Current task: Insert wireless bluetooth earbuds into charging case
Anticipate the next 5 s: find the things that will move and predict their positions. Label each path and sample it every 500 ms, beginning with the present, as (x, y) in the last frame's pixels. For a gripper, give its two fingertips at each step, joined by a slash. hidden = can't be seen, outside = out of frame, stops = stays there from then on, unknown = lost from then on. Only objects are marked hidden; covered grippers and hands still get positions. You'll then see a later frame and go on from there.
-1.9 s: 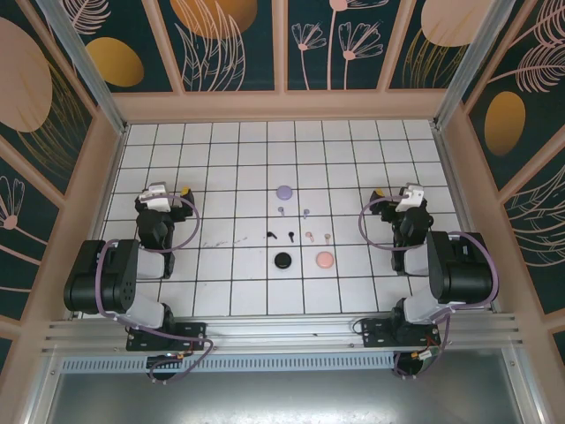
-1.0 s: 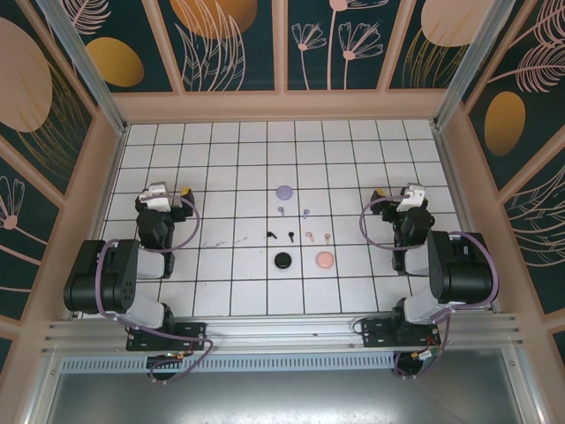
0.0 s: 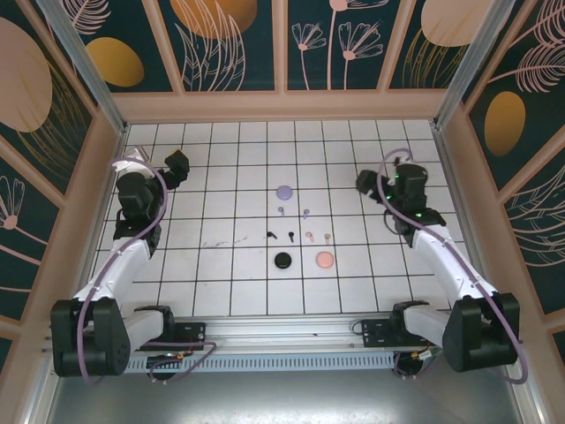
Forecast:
robot's left gripper: (152, 161)/(177, 149) (192, 192)/(211, 180) (217, 202)/(237, 190) (225, 201)/(247, 190) (224, 201)/(246, 191) (224, 201)/(246, 191) (224, 200)/(246, 190) (228, 191)/(250, 181) (235, 191)/(257, 182) stops
robot's right gripper: (364, 176)/(389, 184) (322, 233)/(347, 235) (318, 251)/(343, 251) (315, 252)/(340, 254) (310, 249)/(335, 252) (303, 249)/(327, 250) (304, 238)/(328, 243) (318, 246)/(340, 260) (315, 249)/(335, 263) (312, 252)/(328, 261) (309, 253)/(322, 256)

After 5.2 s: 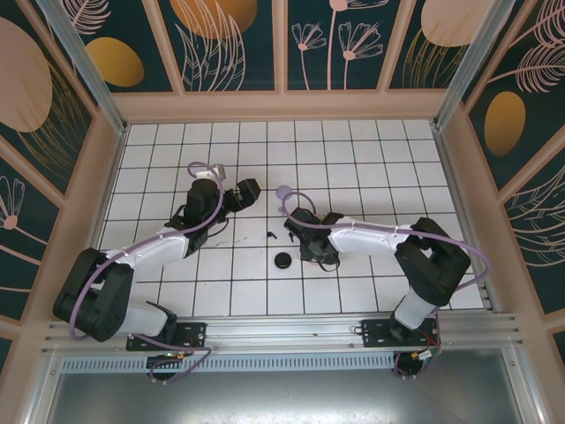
pink round charging case: (319, 260) (319, 261) (319, 261) (319, 261) (319, 261) (318, 259) (318, 257) (315, 240) (312, 220) (310, 204) (312, 203)
robot's left gripper: (235, 191)/(257, 182) (235, 190)/(256, 181) (233, 186)/(255, 177) (233, 186)/(255, 178) (233, 186)/(255, 178) (234, 186)/(255, 178) (238, 192)/(257, 181) (245, 209)/(261, 204) (281, 215)/(291, 215) (301, 209)/(308, 210) (307, 204)/(313, 204)
robot's right gripper: (309, 254)/(323, 255) (308, 263)/(329, 259) (303, 250)/(326, 255) (301, 254)/(325, 254) (309, 261)/(332, 259) (309, 259)/(328, 259) (311, 258)/(325, 259) (309, 219)/(320, 226) (305, 199)/(313, 210) (306, 196)/(314, 207) (307, 194)/(315, 205)

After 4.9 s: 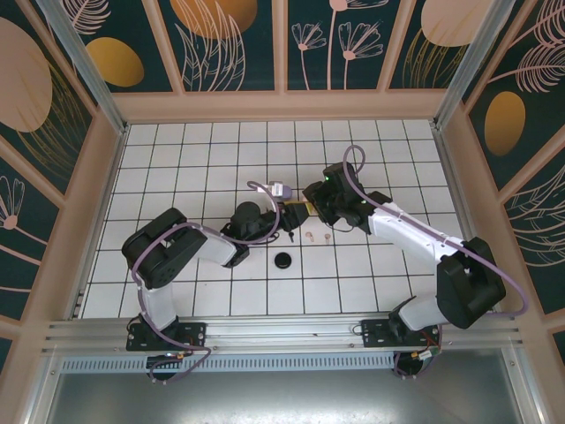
pink round charging case: (312, 203) (312, 202) (312, 201) (301, 198) (305, 213) (306, 213) stops
robot's left gripper: (306, 203)/(313, 204) (310, 204)/(313, 204) (310, 203)/(313, 203) (300, 201)/(302, 201) (302, 214)/(305, 216) (306, 214)/(308, 215) stops
robot's right gripper: (307, 194)/(314, 205) (307, 194)/(315, 205) (307, 186)/(321, 205) (327, 185)/(344, 197) (317, 208)/(333, 207) (311, 213)/(327, 211) (320, 212)/(335, 214) (321, 213)/(330, 212) (319, 213)/(325, 212) (318, 214)/(324, 213) (315, 213)/(321, 213)

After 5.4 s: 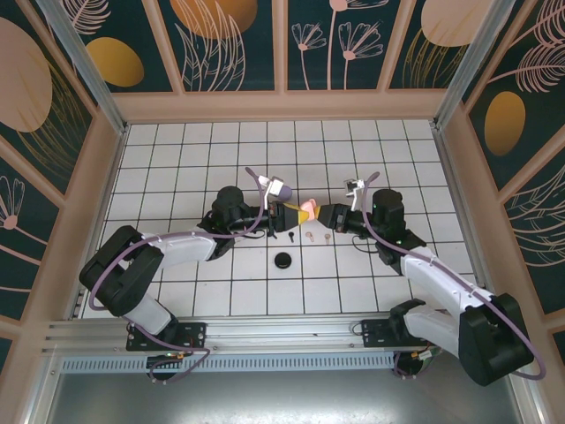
pink round charging case: (309, 210) (309, 205) (310, 200) (310, 194) (305, 205) (304, 206) (304, 207) (304, 206) (304, 206) (292, 192) (270, 183)
robot's left gripper: (308, 213)/(309, 214) (308, 213)/(309, 214) (300, 207)/(309, 212) (291, 189)/(303, 203) (295, 202)/(303, 215) (299, 200)/(305, 212) (299, 203)/(303, 213) (300, 208)/(304, 216) (303, 210)/(304, 213) (294, 198)/(296, 201) (270, 183)/(274, 186)
robot's right gripper: (314, 210)/(318, 210) (315, 210)/(315, 210) (318, 202)/(318, 202) (317, 193)/(317, 193) (313, 202)/(313, 202) (310, 203)/(310, 203) (310, 203)/(310, 203) (310, 203)/(310, 203) (310, 203)/(311, 202) (316, 197)/(331, 189) (314, 221)/(329, 219)

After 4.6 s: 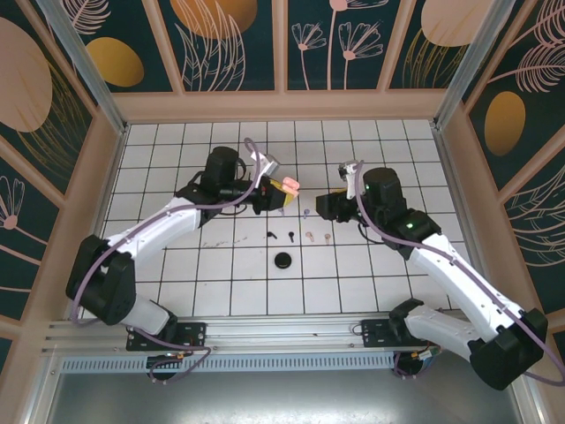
pink round charging case: (290, 188) (265, 182) (259, 180) (254, 179) (252, 178) (253, 179) (254, 179) (260, 184) (270, 179) (278, 172) (280, 172)
robot's left gripper: (290, 192)/(293, 195) (267, 185)/(271, 188) (256, 182)/(260, 186) (255, 180)/(259, 185) (255, 180)/(260, 185) (256, 181)/(260, 186) (257, 181)/(261, 186) (262, 186)/(266, 191) (272, 181)/(276, 187) (282, 175)/(286, 181) (284, 173)/(287, 179)
robot's right gripper: (317, 199)/(332, 193) (312, 225)/(327, 223) (303, 231)/(315, 228) (304, 235)/(315, 232) (304, 235)/(314, 233) (305, 234)/(312, 232) (306, 224)/(310, 223) (305, 196)/(309, 194) (288, 176)/(293, 174) (286, 166)/(291, 163) (282, 169)/(286, 166)

